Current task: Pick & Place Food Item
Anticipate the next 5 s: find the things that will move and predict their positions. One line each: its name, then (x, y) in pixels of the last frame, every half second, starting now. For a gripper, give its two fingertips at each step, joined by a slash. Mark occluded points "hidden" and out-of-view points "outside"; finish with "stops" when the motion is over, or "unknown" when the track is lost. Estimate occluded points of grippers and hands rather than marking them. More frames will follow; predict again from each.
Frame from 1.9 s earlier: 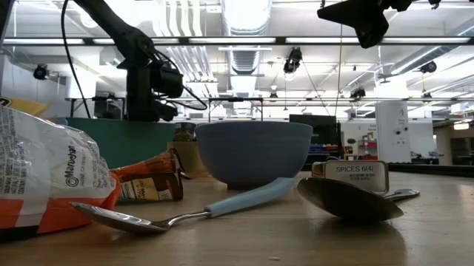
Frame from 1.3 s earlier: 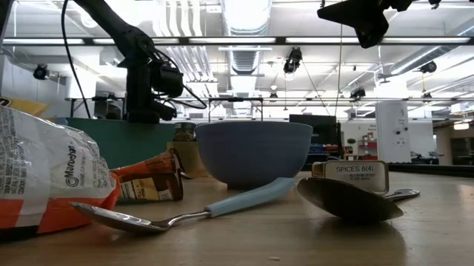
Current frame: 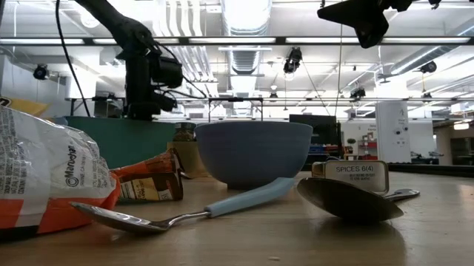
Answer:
white and orange ramen packet: (52, 174) (52, 174) (52, 174) (52, 174) (52, 174) (51, 174) (49, 178) (44, 183) stops
robot's left gripper: (138, 145)/(140, 146) (134, 120)/(136, 120) (135, 94)/(131, 91) (114, 41)/(109, 18) (114, 93)/(102, 77) (117, 156)/(97, 158) (60, 144)/(15, 141) (95, 142)/(67, 144) (84, 166)/(54, 167) (82, 186)/(27, 192) (82, 194)/(57, 199)

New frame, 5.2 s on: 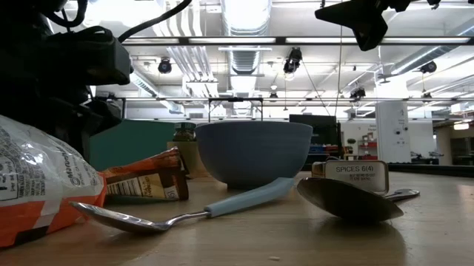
brown and orange snack bar: (126, 177) (128, 179) (128, 179) (128, 179) (128, 179) (128, 179) (128, 179) (128, 179) (131, 180) (138, 182) (133, 146)
robot's left gripper: (77, 195)/(68, 196) (87, 170)/(87, 170) (99, 140)/(98, 140) (104, 150)/(104, 150) (135, 172)/(135, 172) (138, 173)/(136, 174) (137, 170)/(125, 172) (116, 163)/(93, 154) (119, 189)/(91, 190) (115, 204)/(94, 208) (108, 201)/(108, 201)

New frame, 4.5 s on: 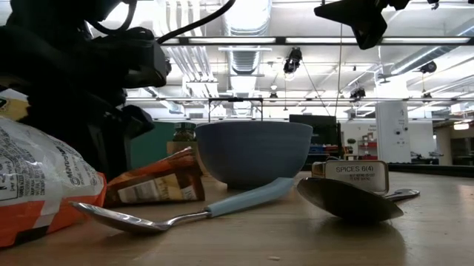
brown and orange snack bar: (138, 182) (133, 146) (133, 106) (146, 58) (150, 29) (158, 18) (166, 7) (190, 2) (208, 3) (202, 4) (194, 5)
robot's left gripper: (115, 204)/(94, 208) (108, 201)/(108, 201) (123, 101)/(123, 101) (135, 73)/(135, 73) (138, 34)/(138, 34) (133, 7)/(133, 7) outside outside outside outside outside
robot's right gripper: outside/(314, 12) outside/(314, 12) outside/(311, 11) (251, 17)/(248, 14) (197, 32)/(195, 7) (187, 31)/(186, 9) (189, 16)/(188, 10) (194, 13)/(194, 9) (224, 8)/(227, 8) (218, 7)/(220, 7) outside

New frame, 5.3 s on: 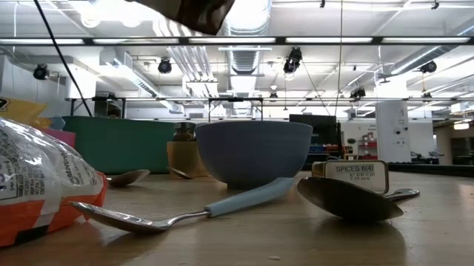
brown and orange snack bar: (187, 9) (188, 26) (207, 59) (230, 93) (228, 118) (225, 129) (225, 129) (225, 130) (226, 135) (229, 138) (230, 140)
robot's left gripper: outside (180, 4)/(180, 4) (206, 56)/(206, 56) (234, 87)/(234, 87) (229, 109)/(229, 109) (226, 120)/(226, 120) (226, 120)/(226, 120) (224, 125)/(224, 125) (226, 127)/(226, 127) (226, 128)/(226, 126) (229, 122)/(230, 119)
robot's right gripper: (196, 5)/(209, 7) (238, 6)/(255, 3) (300, 22)/(317, 20) (310, 20)/(325, 29) (315, 25)/(329, 34) (312, 20)/(325, 30) stops

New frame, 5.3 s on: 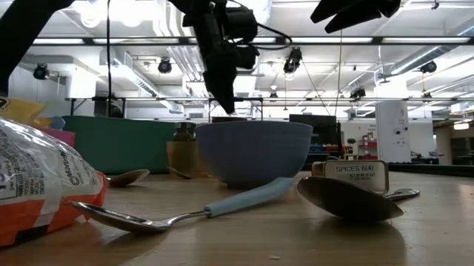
large all-metal spoon: (357, 199) (357, 199) (357, 199) (357, 199) (357, 199) (357, 199) (357, 199) (358, 199) (361, 199) (304, 146) (248, 92)
robot's left gripper: (230, 113)/(231, 111) (211, 74)/(216, 70) (191, 58)/(194, 47) (170, 71)/(169, 60) (160, 39)/(155, 29) (158, 28)/(152, 17) (157, 34)/(153, 25) (154, 41)/(150, 31) (153, 42)/(149, 32) (152, 45)/(148, 35) (159, 34)/(156, 23)
robot's right gripper: (312, 21)/(325, 31) (313, 22)/(326, 32) (314, 25)/(331, 46) (343, 78)/(376, 96) (336, 78)/(357, 98) (350, 120)/(317, 119) (400, 155)/(336, 135) (439, 210)/(353, 175) (456, 240)/(385, 210) (414, 228)/(411, 227) (317, 127)/(316, 127)

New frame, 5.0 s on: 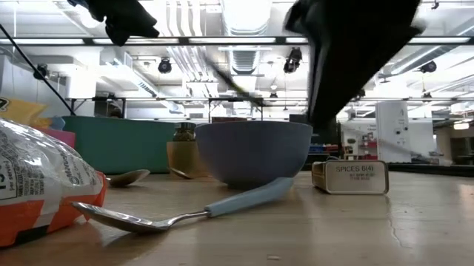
large all-metal spoon: (248, 92) (260, 44) (262, 21) (259, 19) (231, 13) (209, 8) (196, 5) (184, 4) (180, 8) (176, 20) (172, 31)
robot's left gripper: (159, 34)/(156, 23) (169, 20)/(167, 8) (195, 33)/(193, 22) (223, 41)/(224, 29) (220, 33)/(220, 22) (192, 9)/outside outside outside outside outside (181, 7)/(181, 6)
robot's right gripper: (317, 127)/(316, 127) outside outside outside outside outside outside outside outside outside outside

